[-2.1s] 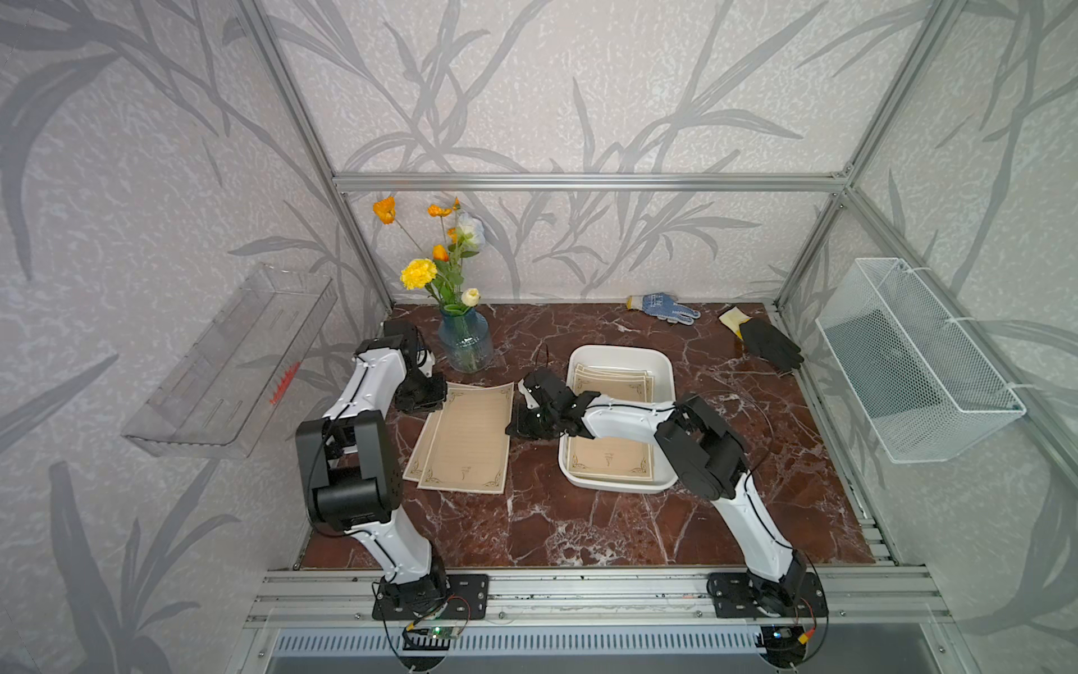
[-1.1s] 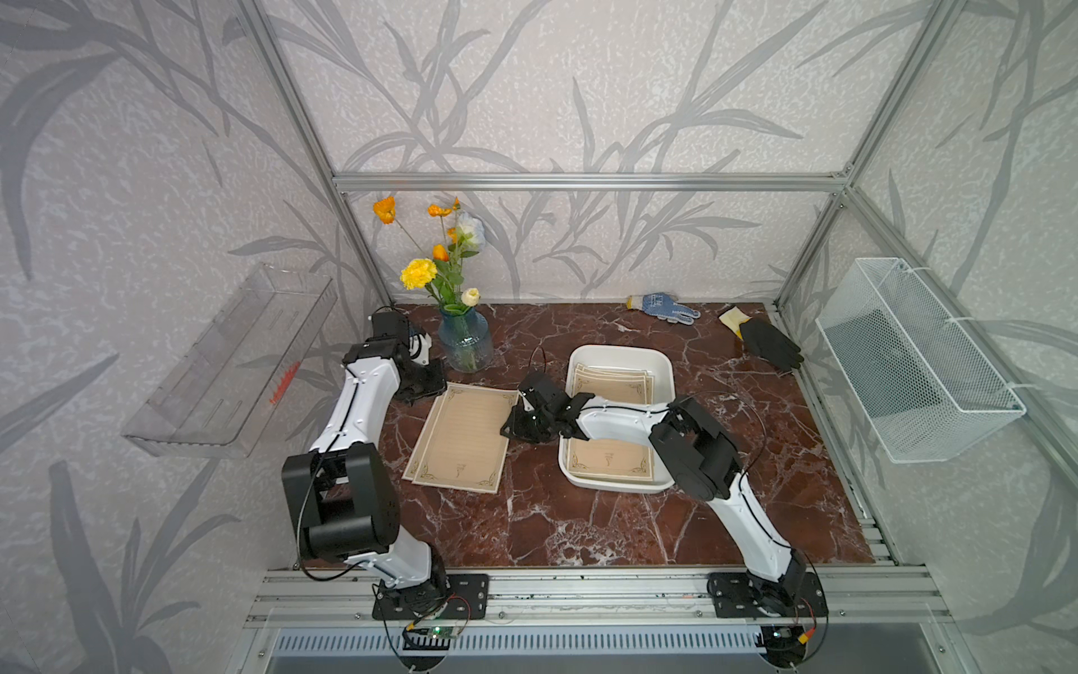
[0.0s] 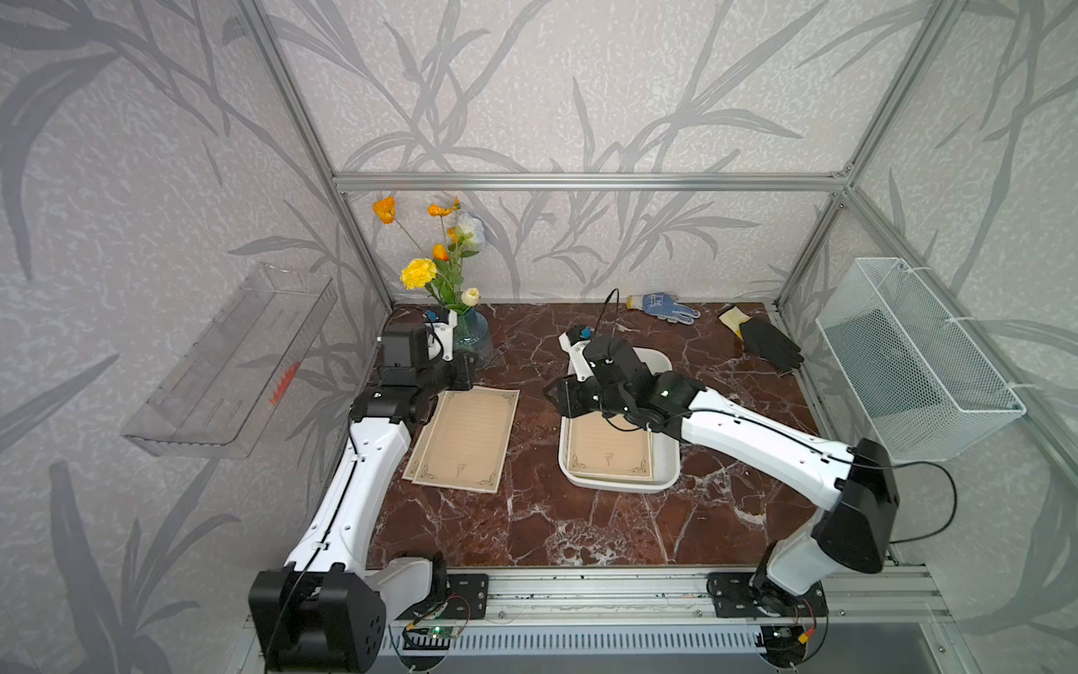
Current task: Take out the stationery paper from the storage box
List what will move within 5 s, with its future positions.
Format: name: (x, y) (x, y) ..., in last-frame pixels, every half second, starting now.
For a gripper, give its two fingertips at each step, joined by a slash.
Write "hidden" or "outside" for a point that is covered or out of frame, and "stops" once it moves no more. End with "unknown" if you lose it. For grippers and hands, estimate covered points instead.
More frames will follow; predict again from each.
robot's left gripper: (466, 358)/(478, 358) (529, 381)/(546, 380) (548, 396)/(563, 394) (558, 402)/(568, 401) (561, 405)/(570, 404) stops
robot's right gripper: (545, 390)/(560, 386) (646, 388)/(657, 388) (652, 395)/(662, 395) (649, 404)/(660, 405) (644, 413)/(654, 413) (635, 413)/(645, 414) (637, 416)/(649, 417) (635, 415)/(648, 416) (634, 415)/(645, 417) (631, 411)/(639, 413) (627, 412)/(627, 412)

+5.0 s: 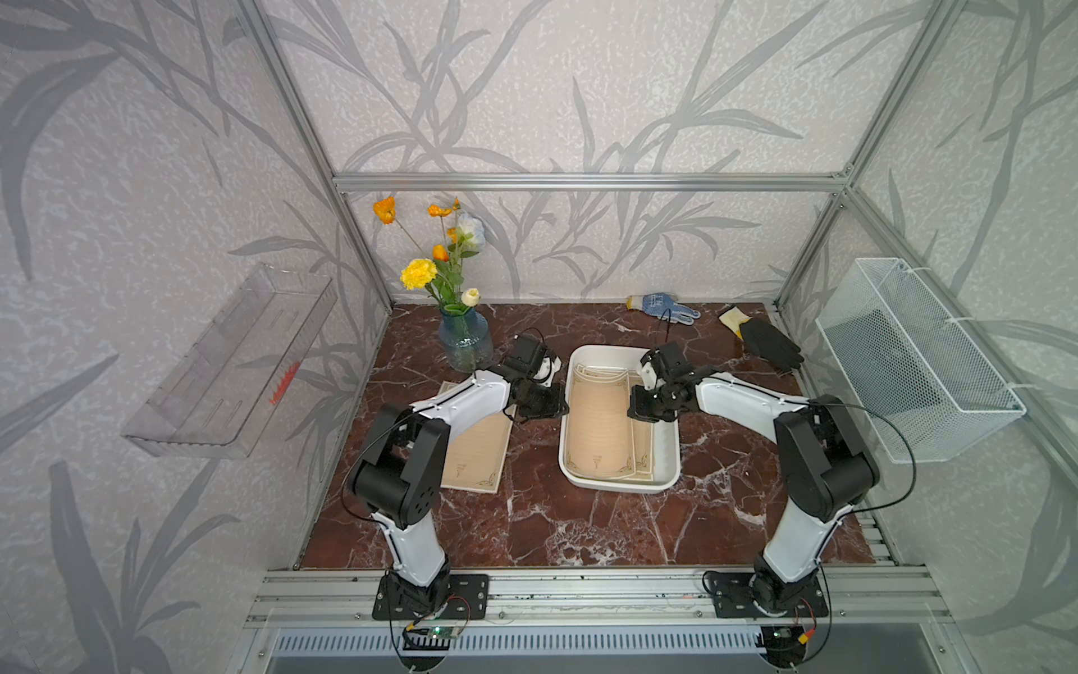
robot's right gripper: (627, 412)/(627, 412) (625, 412)/(633, 413) (627, 417)/(641, 419) (627, 421)/(646, 423) (626, 419)/(649, 421) (627, 419)/(651, 420) (628, 422)/(651, 423) (625, 422)/(648, 423) (624, 423)/(648, 423) (619, 417)/(639, 418) (623, 421)/(635, 423)

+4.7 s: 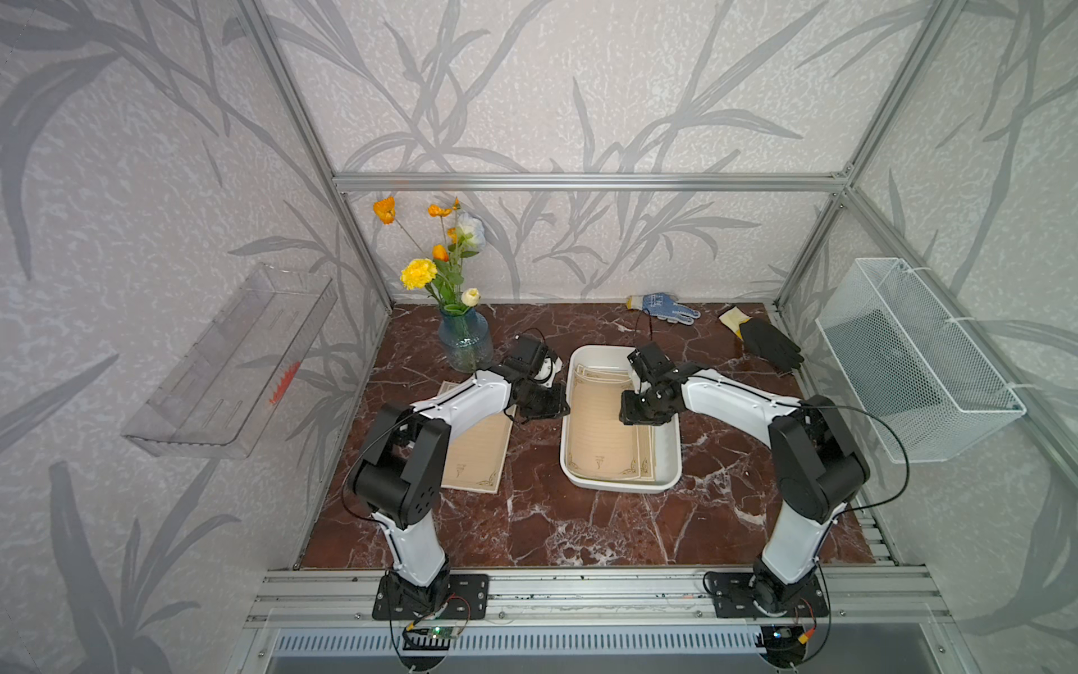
robot's right gripper: (618, 416)/(634, 417) (625, 422)/(636, 424) (621, 419)/(639, 420) (629, 415)/(653, 413) (630, 420)/(660, 417) (628, 419)/(658, 417) (617, 423)/(643, 423) (619, 417)/(643, 419) (623, 417)/(648, 420) (620, 415)/(649, 414) (605, 421)/(632, 421)

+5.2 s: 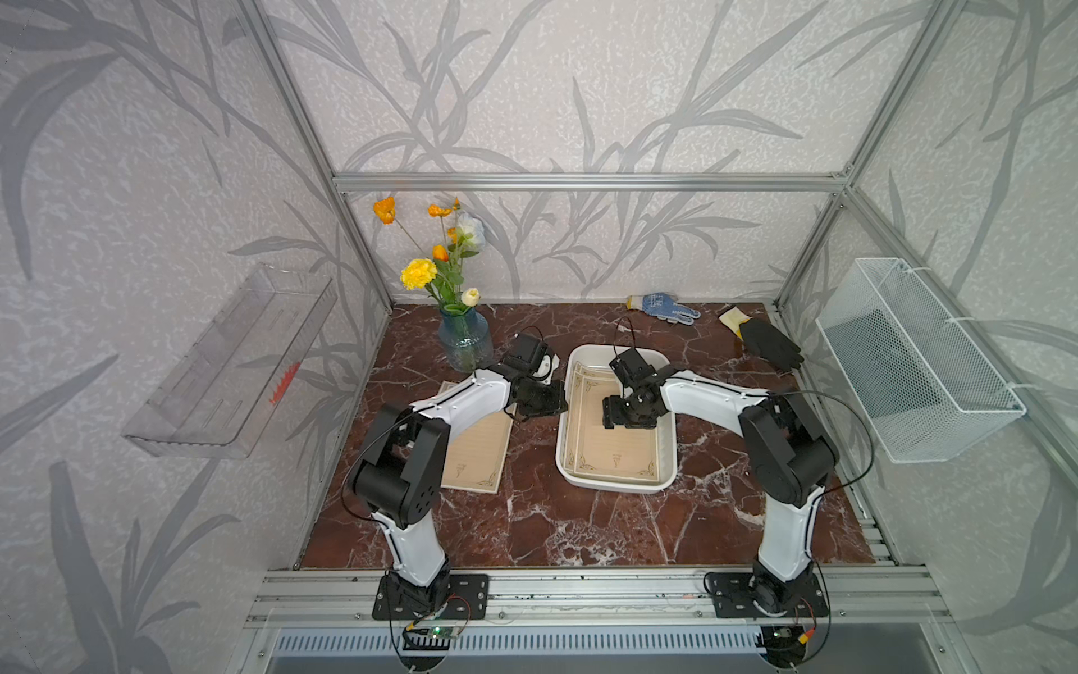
robot's left gripper: (563, 409)/(568, 408) (564, 409)/(568, 409) (561, 409)/(565, 408) (575, 387)/(582, 387) (580, 413)/(593, 412) (579, 415)/(594, 413) (581, 418)/(595, 416) (589, 414)/(595, 413) (597, 414)/(597, 414) stops
robot's right gripper: (601, 421)/(627, 422) (592, 416)/(617, 418) (602, 414)/(629, 413) (617, 393)/(644, 394) (656, 403)/(684, 408) (647, 406)/(674, 413) (641, 407)/(666, 414) (639, 406)/(663, 414) (639, 406)/(663, 414) (642, 410)/(666, 417) (652, 408)/(664, 410)

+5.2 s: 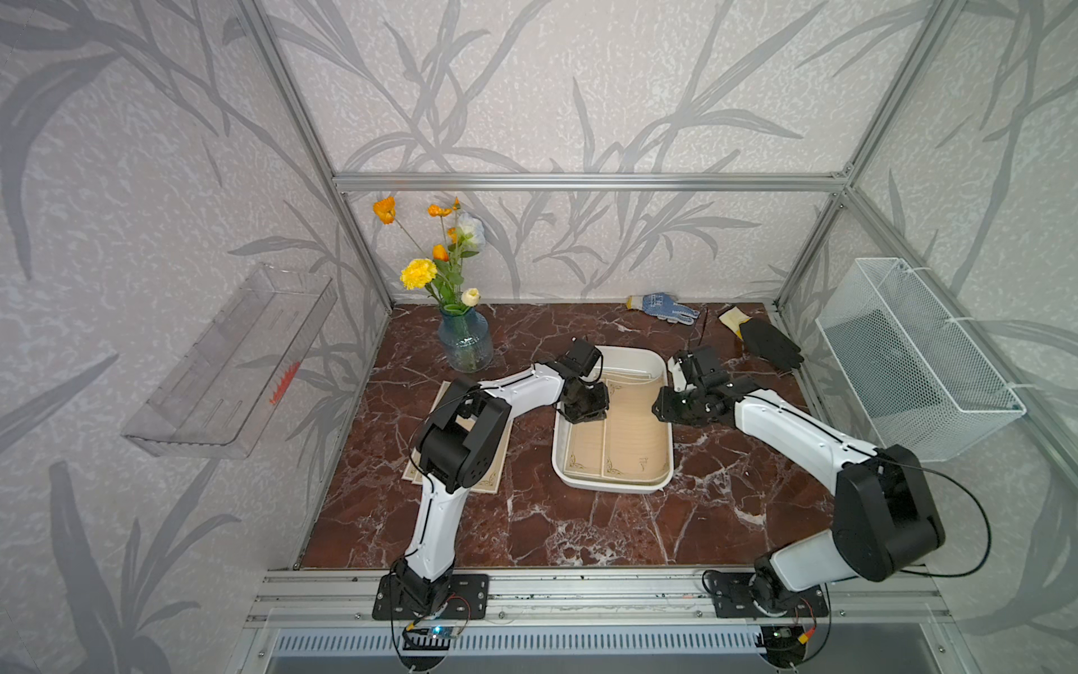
beige stationery sheet: (637, 431) (637, 431) (637, 431) (629, 416) (611, 381) (525, 365) (487, 402) (478, 421) (479, 425) (476, 426) (468, 429)
robot's left gripper: (605, 417)/(606, 416) (605, 418)/(606, 418) (605, 420)/(606, 419) (596, 403)/(608, 400) (529, 346)/(544, 342) (441, 356)/(465, 346) (379, 343)/(410, 329) (426, 391)/(449, 377) (402, 394)/(420, 378) (407, 418)/(411, 415) (413, 429)/(414, 428)
robot's right gripper: (652, 408)/(664, 410) (652, 411)/(662, 412) (659, 414)/(660, 414) (655, 397)/(655, 397) (618, 373)/(618, 373) (566, 355)/(566, 355) (506, 389)/(506, 389) (500, 407)/(500, 407) (506, 411)/(506, 411) (502, 412)/(502, 412) (489, 413)/(489, 413)

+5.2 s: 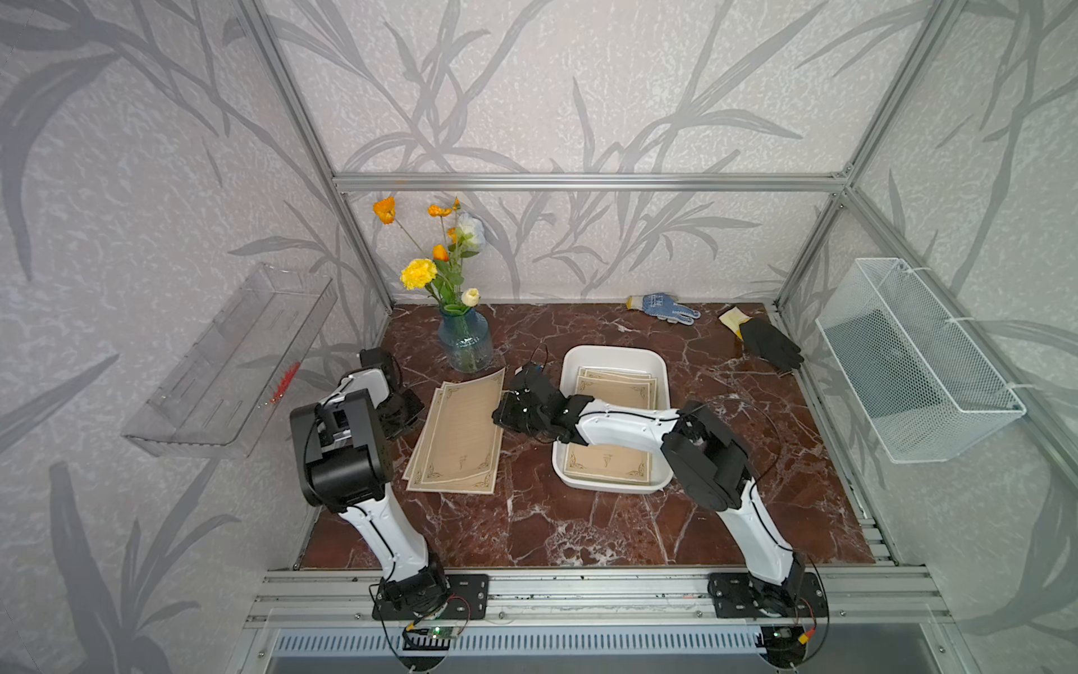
robot's left gripper: (415, 428)/(415, 427) (421, 425)/(422, 424) (407, 410)/(407, 410) (408, 376)/(417, 370) (502, 369)/(516, 365) (543, 394)/(554, 388) (551, 401)/(561, 396) stops
robot's right gripper: (489, 414)/(489, 414) (486, 415)/(499, 419) (490, 401)/(517, 403) (536, 385)/(561, 380) (631, 383)/(649, 382) (640, 404)/(660, 405) (637, 420)/(652, 420) stops

